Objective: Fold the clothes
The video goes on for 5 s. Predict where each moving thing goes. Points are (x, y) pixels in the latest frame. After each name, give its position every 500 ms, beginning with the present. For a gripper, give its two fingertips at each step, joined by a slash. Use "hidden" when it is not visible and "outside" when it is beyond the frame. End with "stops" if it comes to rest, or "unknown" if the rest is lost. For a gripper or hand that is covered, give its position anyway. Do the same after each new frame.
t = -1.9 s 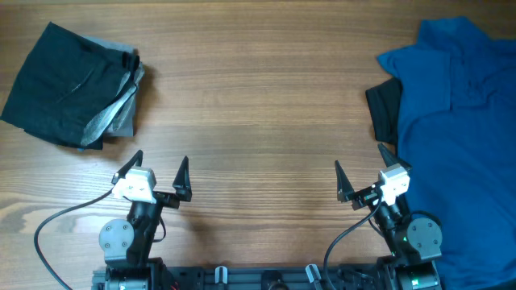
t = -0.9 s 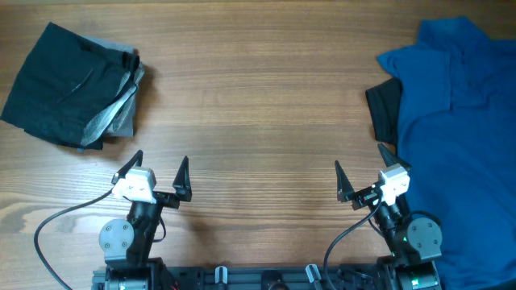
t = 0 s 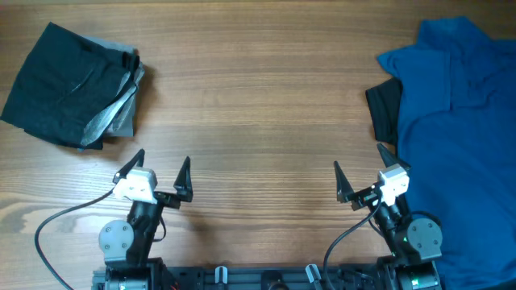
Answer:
blue polo shirt: (461, 147) (461, 147) (461, 147) (461, 147) (461, 147) (433, 148) (363, 150) (321, 154) (298, 160) (266, 140) (240, 124)
robot's left gripper: (144, 150)/(186, 158) (142, 131)/(184, 135) (154, 114)/(190, 106) (154, 116)/(190, 108) (154, 116)/(190, 108) (154, 116)/(190, 108) (130, 99)/(168, 94) (70, 100)/(126, 91) (237, 95)/(237, 95) (239, 88)/(239, 88) (174, 73)/(182, 69)
robot's right gripper: (336, 162)/(377, 145) (332, 116)/(371, 107) (433, 71)/(453, 91) (429, 89)/(447, 106) (430, 98)/(444, 109) (456, 68)/(456, 69) (355, 48)/(356, 48) (215, 152)/(235, 136) (349, 81)/(372, 91) (361, 87)/(387, 96) (371, 97)/(383, 101)

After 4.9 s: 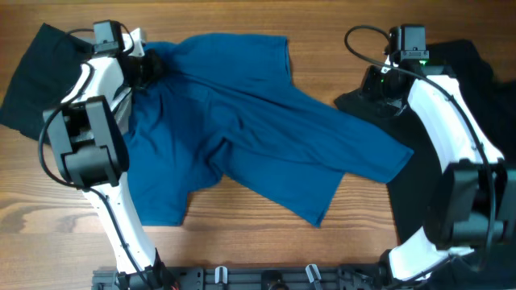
blue polo shirt: (240, 124) (240, 124) (240, 124) (236, 123) (228, 118) (235, 114) (241, 109) (245, 101) (250, 102) (257, 105) (266, 108)
loose black garment: (458, 161) (458, 161) (464, 172) (468, 180) stops
robot's left gripper: (166, 71)/(172, 68) (211, 82)/(229, 81) (250, 78)/(262, 82) (264, 71)/(268, 72) (210, 58)/(231, 56) (189, 56)/(220, 54) (187, 65)/(219, 64) (187, 64)/(220, 63) (157, 59)/(197, 57) (133, 90)/(177, 85) (121, 108)/(169, 102)
robot's right gripper: (364, 90)/(380, 96) (379, 99)/(379, 99) (462, 106)/(471, 116) (368, 90)/(375, 94) (352, 95)/(352, 95) (373, 53)/(394, 61) (378, 78)/(397, 82) (402, 14)/(417, 19) (378, 86)/(401, 107) (377, 146)/(391, 156) (413, 178)/(414, 178)

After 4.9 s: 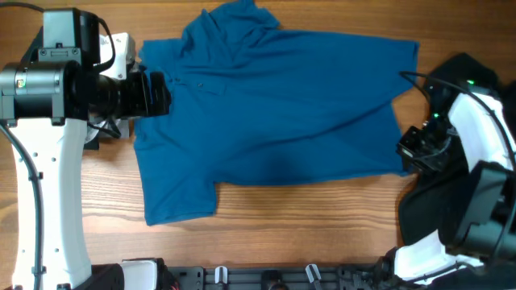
blue polo shirt: (262, 107) (278, 113) (282, 115) (281, 117) (279, 121) (279, 121) (276, 121) (268, 123) (260, 125) stops
robot's left gripper: (122, 105)/(169, 100) (116, 109)/(165, 103) (158, 166)/(171, 162) (183, 197)/(183, 197) (155, 184)/(158, 178) (141, 119)/(162, 111) (142, 124)/(158, 120) (144, 127)/(144, 127) (121, 137)/(121, 137) stops
robot's right gripper: (406, 172)/(407, 173) (437, 187)/(445, 192) (388, 124)/(410, 139) (382, 112)/(399, 124) (381, 110)/(400, 124) (381, 111)/(400, 125) (381, 113)/(399, 127) (395, 119)/(414, 131) (386, 138)/(407, 147) (380, 143)/(390, 148) (392, 154)/(392, 154)

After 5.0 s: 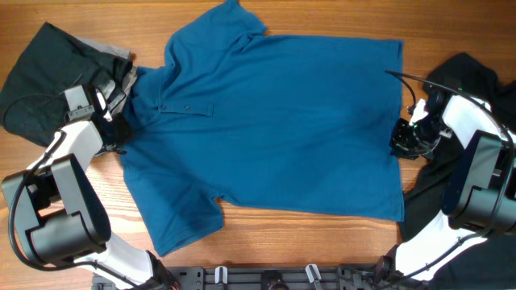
blue polo shirt: (260, 125) (244, 101) (239, 165) (252, 147) (278, 123) (277, 125) stops
robot's left gripper: (121, 136)/(121, 136) (92, 103)/(92, 103) outside (98, 53)/(99, 53) (161, 66)/(184, 59) (182, 116)/(182, 116) (159, 132)/(166, 127) (188, 110)/(188, 110) (187, 115)/(196, 112) (184, 128)/(189, 126) (167, 165)/(182, 159)
robot's right gripper: (392, 154)/(392, 154) (417, 105)/(417, 106) (495, 119)/(496, 120) (455, 64)/(457, 65) (401, 57)/(423, 70) (393, 89)/(399, 93) (405, 131)/(406, 131) (332, 71)/(332, 71) (300, 55)/(303, 56) (237, 87)/(243, 85) (305, 73)/(326, 73)

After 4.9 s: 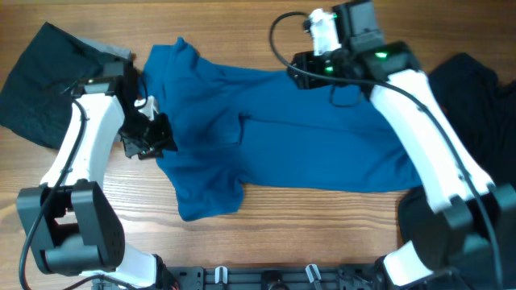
blue polo shirt: (277, 129) (277, 129) (276, 129) (276, 128) (275, 128) (275, 128) (275, 128) (275, 128) (275, 126) (276, 124) (281, 117)
robot's left gripper: (165, 154)/(176, 149) (175, 203)/(193, 194) (186, 195)/(186, 195) (179, 187)/(179, 187) (177, 186)/(182, 182) (179, 186)/(186, 179) (179, 185)/(186, 179) (178, 185)/(186, 178) (177, 192)/(190, 182) (187, 158)/(187, 158) (202, 141)/(202, 141)
robot's right gripper: (289, 72)/(307, 68) (384, 83)/(407, 98) (406, 146)/(419, 159) (429, 164)/(429, 164) (476, 153)/(481, 166) (418, 174)/(430, 192) (422, 181)/(434, 197) (422, 188)/(424, 191) (445, 171)/(445, 172) (453, 161)/(454, 161) (458, 155)/(458, 155)

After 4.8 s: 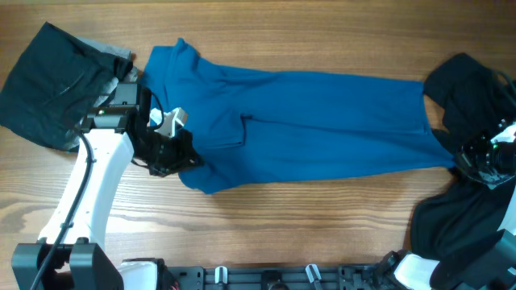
blue polo shirt: (280, 120) (283, 114) (282, 110) (282, 106) stops
robot's left gripper: (202, 164)/(202, 164) (200, 125)/(200, 125) (200, 86)/(200, 86) (199, 74)/(199, 74) (182, 96)/(208, 84) (211, 125)/(229, 121) (225, 99)/(225, 99) (207, 102)/(234, 92) (216, 103)/(216, 103) (212, 100)/(212, 100) (209, 87)/(209, 87)
robot's right gripper: (455, 159)/(455, 160) (460, 145)/(460, 145) (461, 138)/(461, 140) (445, 124)/(446, 125) (430, 99)/(441, 116) (413, 114)/(424, 129) (413, 114)/(424, 129) (412, 115)/(423, 130) stops

